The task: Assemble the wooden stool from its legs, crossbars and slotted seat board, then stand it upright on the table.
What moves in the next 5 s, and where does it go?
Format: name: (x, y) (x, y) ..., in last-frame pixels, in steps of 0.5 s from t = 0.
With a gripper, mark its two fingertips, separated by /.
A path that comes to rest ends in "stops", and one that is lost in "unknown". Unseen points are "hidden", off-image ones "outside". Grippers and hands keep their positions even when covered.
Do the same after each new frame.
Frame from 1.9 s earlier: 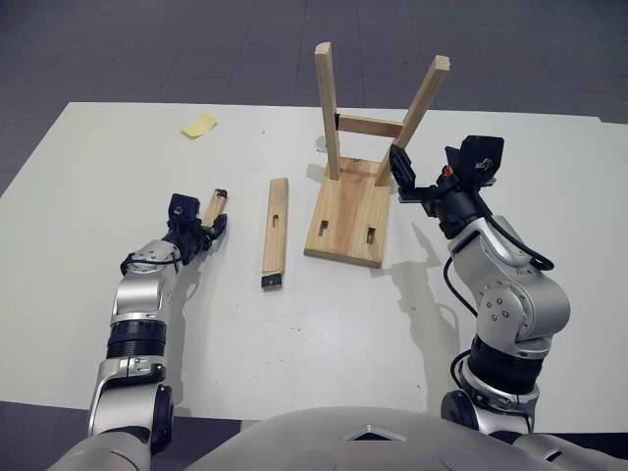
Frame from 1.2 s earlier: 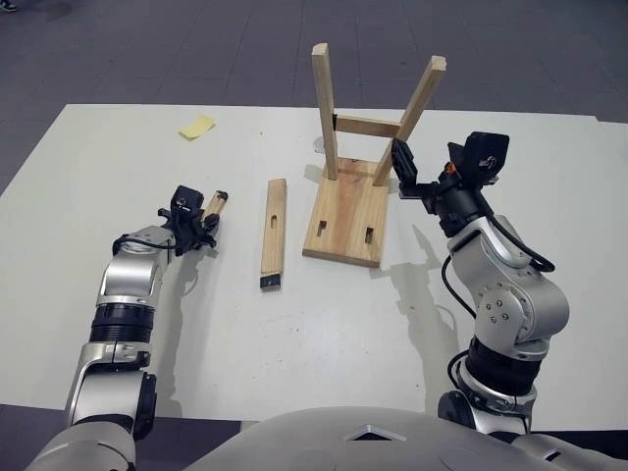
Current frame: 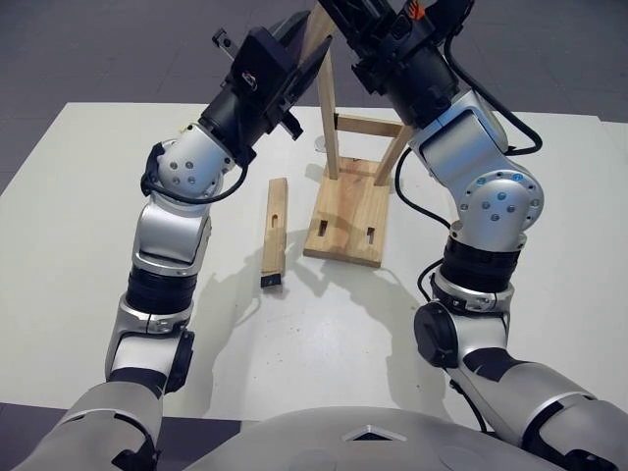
short wooden crossbar: (324, 17) (333, 32) (332, 36) (340, 46) (447, 52) (549, 99) (517, 192) (517, 199) stops
left gripper: (308, 12)/(332, 36) (316, 31)/(338, 56) (319, 29)/(341, 55) (319, 38)/(349, 74) (236, 50)/(289, 68) (150, 71)/(224, 61) (169, 94)/(241, 81) (179, 93)/(250, 83) (188, 92)/(258, 84) (191, 90)/(263, 82) (194, 89)/(265, 82)
right gripper: (312, 0)/(353, 0) (327, 0)/(361, 0) (337, 0)/(366, 0) (351, 6)/(378, 1) (465, 10)/(490, 2) (569, 65)/(591, 58) (534, 171)/(551, 169) (532, 179)/(549, 176) stops

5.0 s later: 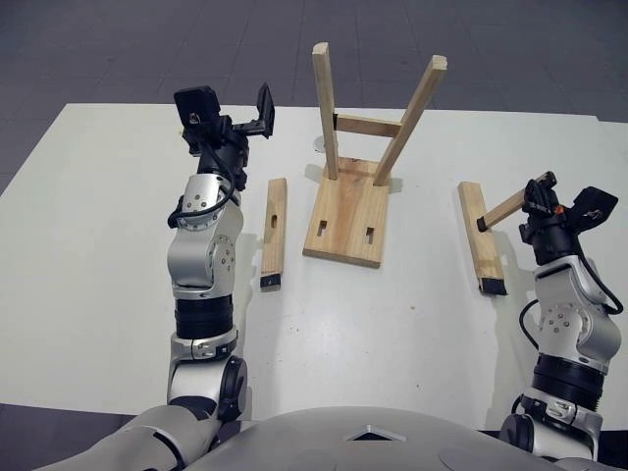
short wooden crossbar: (516, 202) (513, 206) (498, 211) (495, 208) stops
left gripper: (193, 89)/(265, 82) (197, 87)/(269, 80) (196, 85)/(268, 78) (193, 80)/(265, 73) (190, 75)/(263, 68) (188, 71)/(261, 64) (189, 73)/(261, 66) (193, 78)/(263, 72) (192, 82)/(262, 77) (157, 88)/(226, 72) (145, 103)/(211, 87)
right gripper: (531, 181)/(547, 179) (526, 186)/(542, 184) (504, 194)/(518, 191) (499, 190)/(518, 188) (492, 186)/(531, 191) (493, 142)/(556, 149) (519, 70)/(599, 80) (502, 106)/(575, 115) (499, 119)/(569, 131) (511, 108)/(584, 121) (460, 217)/(525, 220)

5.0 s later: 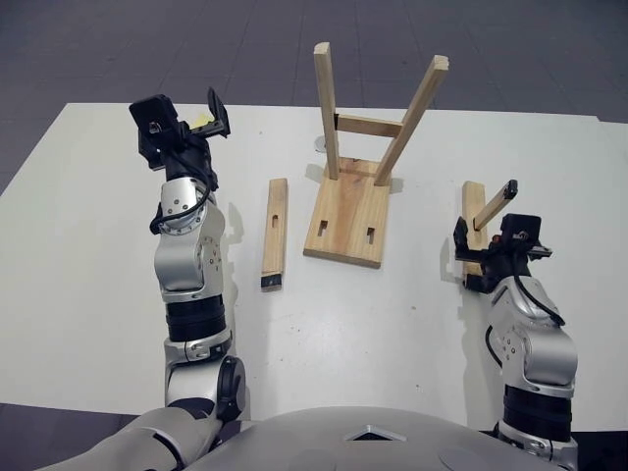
short wooden crossbar: (495, 205) (495, 205) (518, 181) (541, 156) (525, 95) (510, 34) (488, 58) (466, 81) (444, 104) (360, 121) (336, 162)
slotted wooden leg: (475, 236) (475, 236) (490, 206) (505, 175) (458, 119) (410, 64) (396, 76) (382, 88) (368, 100) (301, 125) (285, 159)
left gripper: (145, 103)/(211, 87) (175, 143)/(234, 133) (170, 144)/(229, 130) (165, 144)/(224, 126) (242, 72)/(291, 63) (319, 0)/(358, 0) (328, 0)/(361, 3) (337, 1)/(363, 6) (345, 1)/(366, 9) (267, 46)/(285, 50) (256, 96)/(275, 96)
right gripper: (460, 217)/(525, 220) (454, 237)/(510, 238) (473, 213)/(515, 214) (493, 189)/(520, 190) (446, 146)/(479, 131) (400, 102)/(439, 71) (393, 117)/(430, 87) (386, 132)/(422, 103) (379, 147)/(414, 119) (380, 245)/(412, 214) (359, 265)/(392, 239)

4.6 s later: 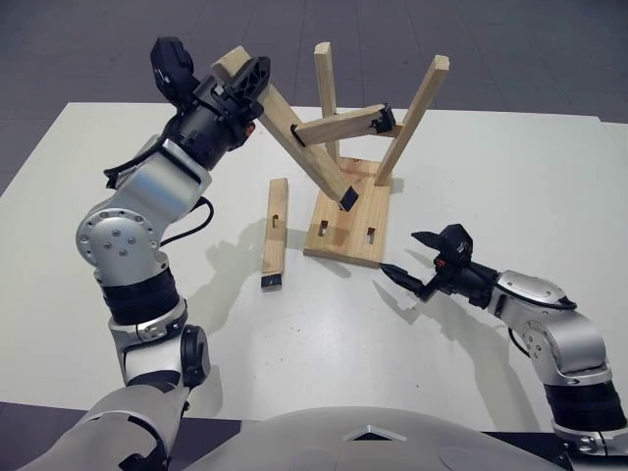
short wooden crossbar: (343, 125) (335, 171) (339, 176) (347, 176) (348, 176) (341, 172) (335, 170) (337, 173) (335, 176) (345, 188) (350, 204)
slotted wooden leg: (287, 130) (285, 166) (289, 172) (293, 171) (296, 167) (288, 164) (281, 164) (283, 172) (282, 172) (293, 175) (302, 182)
left gripper: (251, 55)/(269, 58) (257, 106)/(277, 106) (258, 116)/(279, 115) (266, 113)/(286, 114) (268, 110)/(291, 109) (258, 109)/(281, 107) (250, 110)/(272, 108) (250, 118)/(272, 116) (250, 120)/(272, 118) (269, 125)/(291, 124) (286, 138)/(309, 139)
right gripper: (380, 265)/(411, 234) (354, 265)/(387, 240) (365, 225)/(406, 206) (384, 231)/(439, 217) (371, 234)/(425, 218) (370, 230)/(424, 215) (370, 227)/(424, 213) (369, 227)/(423, 213) (369, 227)/(422, 213) (366, 228)/(417, 213) (362, 231)/(408, 212)

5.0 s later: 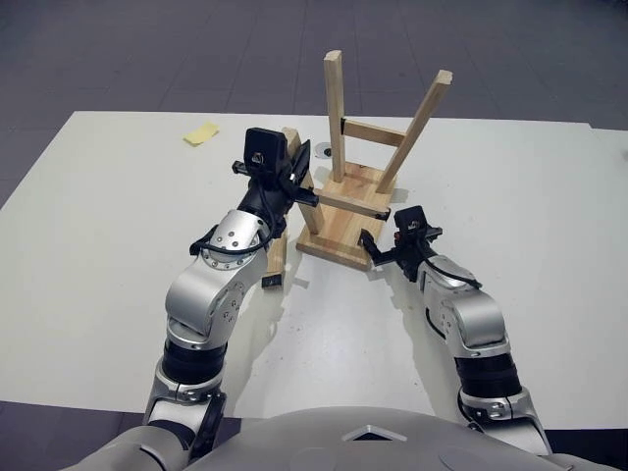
short wooden crossbar: (350, 204) (363, 207) (359, 204) stops
slotted wooden leg: (275, 234) (275, 234) (275, 234) (275, 234) (275, 234) (274, 234) (253, 210) (207, 153) (185, 14) (302, 12) (340, 20)
left gripper: (286, 138)/(309, 139) (296, 173)/(332, 176) (293, 125)/(339, 117) (242, 184)/(296, 182) (228, 230)/(283, 234) (254, 245)/(295, 252) (238, 227)/(265, 230) (191, 179)/(219, 179) (161, 25)/(204, 31) (272, 9)/(313, 38) (303, 30)/(340, 63)
right gripper: (362, 231)/(408, 212) (359, 222)/(404, 206) (358, 218)/(404, 202) (388, 207)/(441, 201) (404, 201)/(462, 200) (405, 195)/(463, 197) (416, 176)/(475, 182) (435, 151)/(497, 157) (480, 3)/(530, 30) (417, 0)/(470, 0) (417, 0)/(465, 0)

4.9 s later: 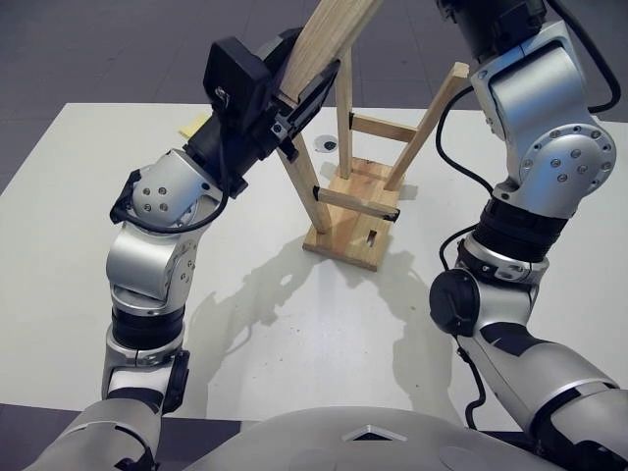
short wooden crossbar: (356, 204) (356, 204) (356, 204) (356, 204) (357, 203) (357, 203) (360, 204) (394, 211) stops
slotted wooden leg: (304, 180) (304, 180) (304, 180) (304, 179) (305, 179) (304, 179) (308, 181) (339, 199) (339, 199) stops
slotted wooden leg: (339, 20) (346, 21) (351, 24) (367, 29) (429, 33) (524, 87) (496, 141) (485, 160) (480, 184) (483, 190) (484, 188)
wooden stool seat with two legs: (369, 172) (369, 172) (369, 172) (370, 172) (372, 171) (371, 171) (374, 172) (383, 174) stops
left gripper: (302, 27)/(339, 61) (307, 38)/(342, 71) (311, 47)/(344, 79) (316, 48)/(355, 87) (274, 28)/(343, 79) (140, 82)/(212, 83) (277, 197)/(309, 235) (301, 205)/(334, 243) (296, 195)/(333, 227) (226, 148)/(279, 154) (191, 120)/(252, 113)
right gripper: (417, 0)/(466, 0) (417, 0)/(461, 0) (417, 0)/(457, 0) (414, 0)/(453, 0) outside (602, 12)/(616, 13) (532, 70)/(555, 76) (517, 93)/(539, 98) (516, 125)/(536, 130) (526, 134)/(544, 141) (529, 134)/(546, 141)

